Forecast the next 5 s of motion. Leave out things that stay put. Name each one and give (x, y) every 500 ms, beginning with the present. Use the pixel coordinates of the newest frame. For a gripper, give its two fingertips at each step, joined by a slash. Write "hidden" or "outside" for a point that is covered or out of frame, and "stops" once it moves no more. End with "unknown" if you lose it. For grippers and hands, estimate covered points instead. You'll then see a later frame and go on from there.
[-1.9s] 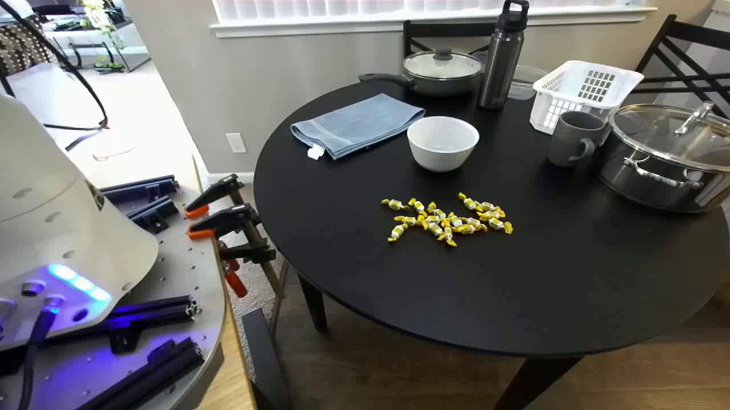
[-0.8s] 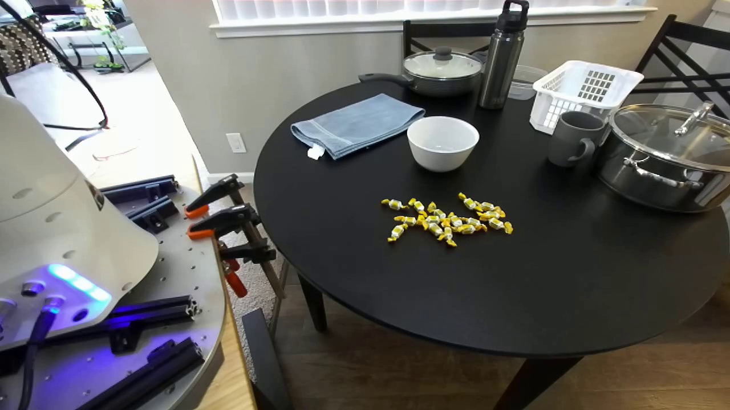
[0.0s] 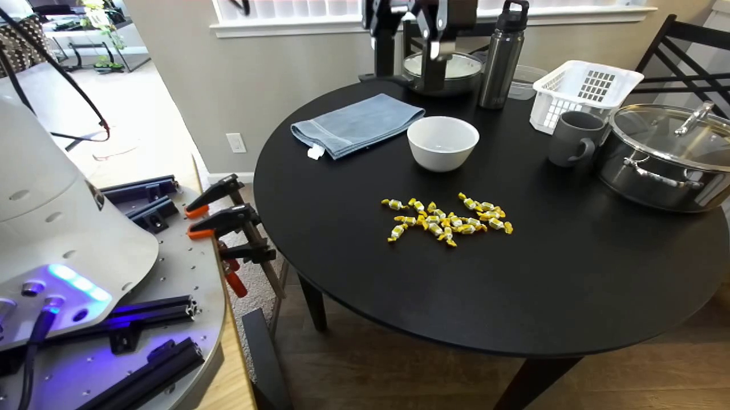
yellow wrapped candy: (395, 205) (395, 205) (395, 205) (395, 205) (395, 205) (395, 205) (395, 206) (395, 208) (395, 205) (406, 166) (430, 124)
gripper: (432, 87)/(388, 76) (424, 167)/(390, 144) (432, 160)/(401, 135) (397, 192)/(389, 158) (376, 212)/(375, 180) (382, 223)/(383, 192) (392, 221)/(393, 196) (393, 218)/(393, 207) (394, 213)/(394, 208) (403, 172)/(402, 167) (428, 123)/(426, 118)

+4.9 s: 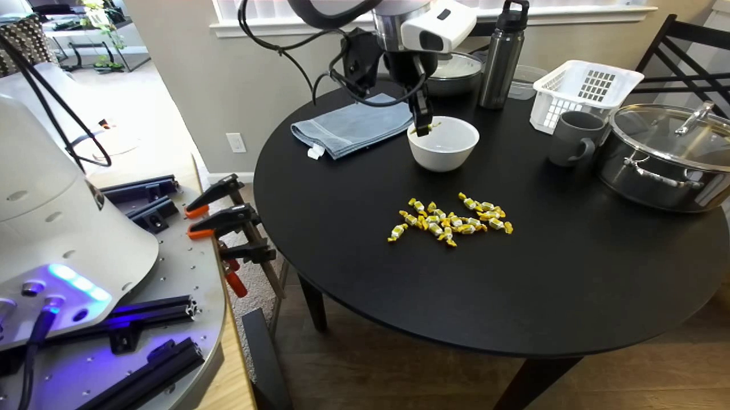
yellow wrapped candy: (425, 128) (443, 113) hidden hidden hidden hidden hidden hidden hidden hidden hidden
yellow wrapped candy: (411, 219) (411, 219) (411, 219) (411, 219) (411, 219) (412, 219) (413, 220) (417, 222) (424, 224) (429, 218) (429, 218)
gripper: (422, 135)/(421, 130) (440, 118)/(438, 113) (446, 130)/(439, 113) (463, 136)/(448, 103) (438, 179)/(429, 145) (414, 203)/(414, 172) (410, 225)/(417, 193) (406, 231)/(414, 206) (412, 229)/(415, 220) (412, 223)/(412, 222) (417, 207)/(417, 205)

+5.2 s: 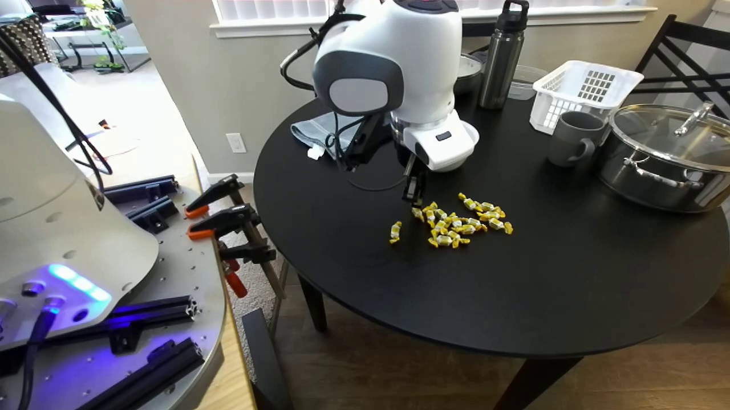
yellow wrapped candy: (417, 213) (417, 212) (417, 212) (418, 212) (418, 212) (418, 211) (423, 196) (434, 154) (442, 114) hidden hidden
gripper: (417, 206)/(420, 199) (402, 221)/(413, 198) (399, 233)/(416, 202) (402, 231)/(420, 202) (410, 228)/(423, 208) (418, 219)/(423, 212) (422, 213)/(426, 206) (439, 165)/(442, 157) (445, 122)/(447, 114) (444, 125)/(450, 107) (464, 137)/(474, 103)

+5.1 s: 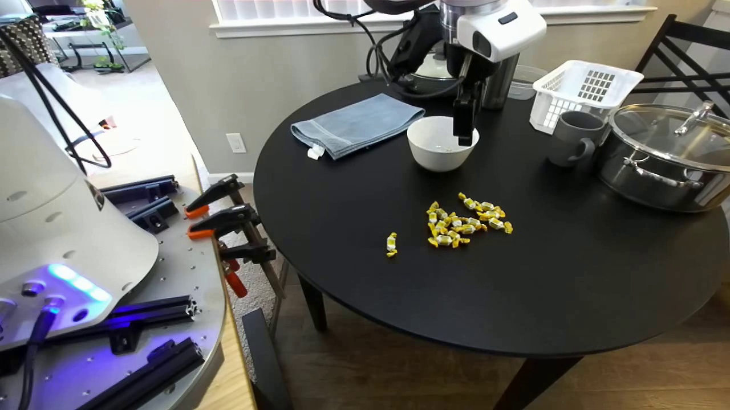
yellow wrapped candy: (432, 219) (432, 219) (432, 219) (432, 219) (432, 219) (433, 220) (434, 218) (438, 215) (453, 200) (463, 158) (454, 117)
yellow wrapped candy: (440, 213) (440, 213) (440, 213) (440, 213) (440, 213) (441, 214) (438, 215) (430, 212) (440, 199) (446, 158) (439, 119)
gripper: (465, 143)/(475, 109) (445, 182)/(457, 149) (414, 214)/(428, 184) (411, 237)/(428, 207) (416, 237)/(437, 209) (423, 233)/(448, 208) (434, 227)/(448, 213) (441, 221)/(446, 216) (455, 208)/(460, 202) (463, 165)/(468, 159) (452, 121)/(456, 115)

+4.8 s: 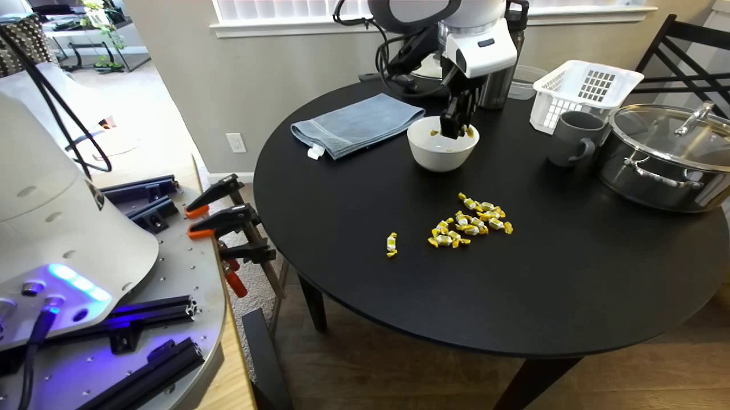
yellow wrapped candy: (461, 131) (446, 102) (445, 148) (445, 148) hidden hidden hidden hidden hidden (445, 148) (445, 148)
yellow wrapped candy: (445, 132) (431, 102) hidden hidden hidden hidden hidden hidden hidden hidden hidden
yellow wrapped candy: (443, 240) (443, 240) (443, 240) (443, 240) (443, 240) (443, 240) (445, 240) (451, 232) (457, 223) (463, 211) (458, 160)
yellow wrapped candy: (443, 227) (443, 227) (443, 227) (443, 227) (443, 227) (443, 227) hidden hidden hidden (427, 224) (427, 224)
yellow wrapped candy: (455, 236) (455, 236) (455, 236) (455, 236) (455, 236) (455, 236) (456, 237) (460, 229) (465, 220) (470, 208) (467, 157)
yellow wrapped candy: (470, 229) (470, 229) (470, 229) (470, 229) (470, 229) (470, 229) (472, 230) (476, 231) (481, 232) stops
gripper: (459, 139)/(463, 133) (442, 107)/(445, 101) (439, 112)/(448, 95) (467, 135)/(479, 106) (460, 192)/(478, 163) (437, 233)/(461, 206) (439, 251)/(462, 225) (444, 247)/(459, 229) (449, 236)/(453, 231) (472, 212)/(472, 212) (484, 166)/(484, 166)

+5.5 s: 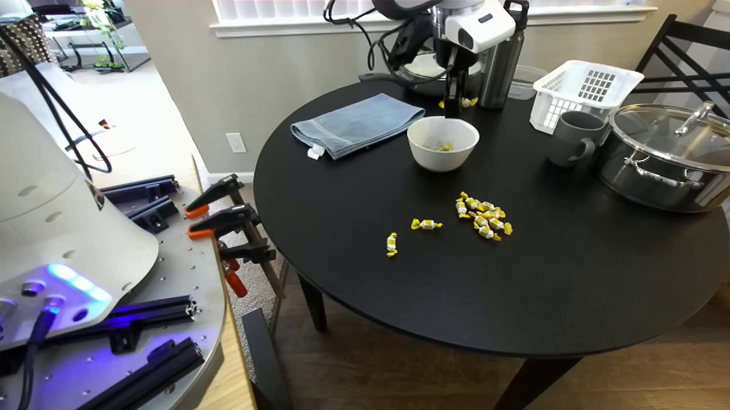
yellow wrapped candy: (453, 106) (440, 133) (436, 141) (435, 146) (435, 146) (435, 146) hidden hidden hidden (435, 146) (435, 146)
yellow wrapped candy: (463, 102) (439, 93) (440, 128) (440, 147) (440, 147) (440, 147) (440, 147) hidden hidden hidden (440, 147)
yellow wrapped candy: (481, 221) (481, 221) (481, 221) (481, 221) (481, 221) (481, 221) (482, 221) (486, 218) (491, 212) (500, 198) (510, 179)
yellow wrapped candy: (472, 203) (472, 203) (472, 203) (472, 203) (472, 203) (472, 203) hidden (472, 202) (472, 201) (478, 196) (487, 188)
yellow wrapped candy: (490, 214) (490, 214) (490, 214) (490, 214) (490, 214) (490, 214) (490, 214) (495, 213) (506, 212) (517, 212) (519, 210)
gripper: (456, 116)/(456, 116) (443, 109)/(444, 102) (450, 115)/(452, 94) (469, 127)/(474, 97) (467, 174)/(477, 143) (459, 213)/(472, 184) (468, 223)/(485, 196) (473, 224)/(490, 201) (483, 216)/(491, 205) (489, 208)/(495, 199) (501, 161)/(506, 151)

